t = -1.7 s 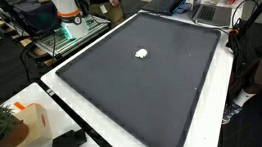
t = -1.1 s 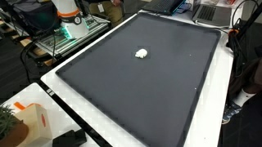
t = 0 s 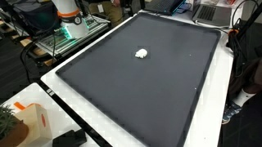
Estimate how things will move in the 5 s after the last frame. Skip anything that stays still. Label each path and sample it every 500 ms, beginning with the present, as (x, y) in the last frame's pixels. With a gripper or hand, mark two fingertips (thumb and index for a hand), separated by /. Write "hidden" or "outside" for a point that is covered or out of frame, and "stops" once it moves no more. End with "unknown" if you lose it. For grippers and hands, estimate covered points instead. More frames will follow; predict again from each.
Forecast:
gripper: (132, 17)/(143, 9) (133, 19)/(143, 11) (128, 31)/(140, 24) (125, 34)/(139, 28) (125, 36)/(139, 30) (129, 34)/(142, 27) (133, 35)/(143, 28) (132, 38)/(143, 30) (134, 40)/(144, 32) (136, 43)/(145, 34) (135, 48)/(145, 39)

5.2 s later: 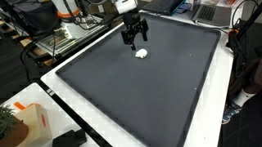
gripper: (135, 50)/(145, 41) (140, 49)/(150, 40) (140, 50)/(151, 41) (142, 48)/(153, 37) (143, 48)/(155, 37) (147, 47)/(159, 35) (144, 42)/(155, 31) (145, 42)/(155, 31) (144, 44)/(155, 33) (148, 47)/(159, 36) (149, 49)/(161, 37)

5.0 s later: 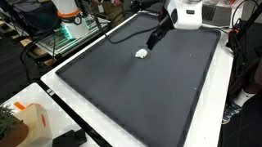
human hand on the left: (98, 1)/(97, 4) (101, 5)/(99, 10) (104, 9)/(102, 13) (100, 2)/(99, 7) (100, 2)/(99, 6) (102, 2)/(100, 7) (103, 3)/(101, 7) outside outside outside outside
gripper: (149, 49)/(161, 37) (149, 51)/(160, 40) (149, 58)/(160, 47) (148, 59)/(159, 49) (146, 59)/(156, 49) (143, 61)/(153, 52) (141, 58)/(151, 50) (141, 57)/(151, 49) (152, 55)/(163, 47) (165, 47)/(176, 39) (159, 38)/(168, 29)

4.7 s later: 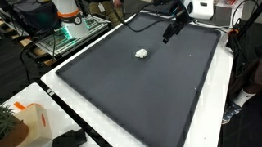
human hand on the right: (115, 4)/(117, 7) (112, 6)/(114, 8) (109, 7)/(112, 10) (112, 5)/(115, 8) (119, 3)/(121, 5) outside (131, 21)/(140, 20) (130, 21)/(140, 20) (129, 21)/(139, 19) (128, 21)/(139, 19) outside
gripper: (165, 43)/(175, 35) (158, 38)/(168, 29) (150, 37)/(159, 30) (135, 24)/(147, 19) (131, 20)/(143, 16) (131, 21)/(143, 17) (130, 17)/(140, 10) (128, 15)/(136, 8) (129, 15)/(132, 12) (130, 14)/(131, 14) (130, 14)/(130, 14)

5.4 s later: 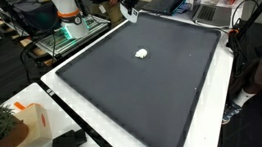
white plastic dough scraper: (129, 13) (133, 17) (131, 20) (132, 25) (132, 28) (131, 32) (135, 38) (137, 39) (137, 41) (139, 46) (140, 49)
gripper: (130, 14)/(130, 14) (133, 16)/(134, 16) (131, 20)/(131, 20) (133, 22)/(133, 22) (130, 30)/(131, 30) (132, 32)/(132, 31) (136, 38)/(136, 38) (137, 39)/(137, 39) (137, 40)/(137, 40) (137, 46)/(138, 46) (138, 47)/(139, 47)

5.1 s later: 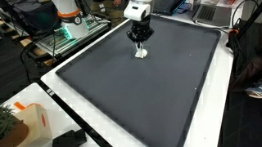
white plastic dough scraper: (140, 49) (140, 50) (138, 50) (138, 50) (139, 51) (139, 50) (140, 47) (141, 45) (146, 44) (147, 45) (149, 45)
gripper: (139, 48)/(139, 47) (139, 48)/(140, 48) (138, 49)/(138, 49) (138, 50)/(138, 50) (138, 50)/(139, 50) (139, 50)/(140, 49) (137, 45)/(138, 45) (141, 44)/(142, 44) (145, 42)/(146, 42) (146, 44)/(147, 44) (148, 40)/(149, 40)

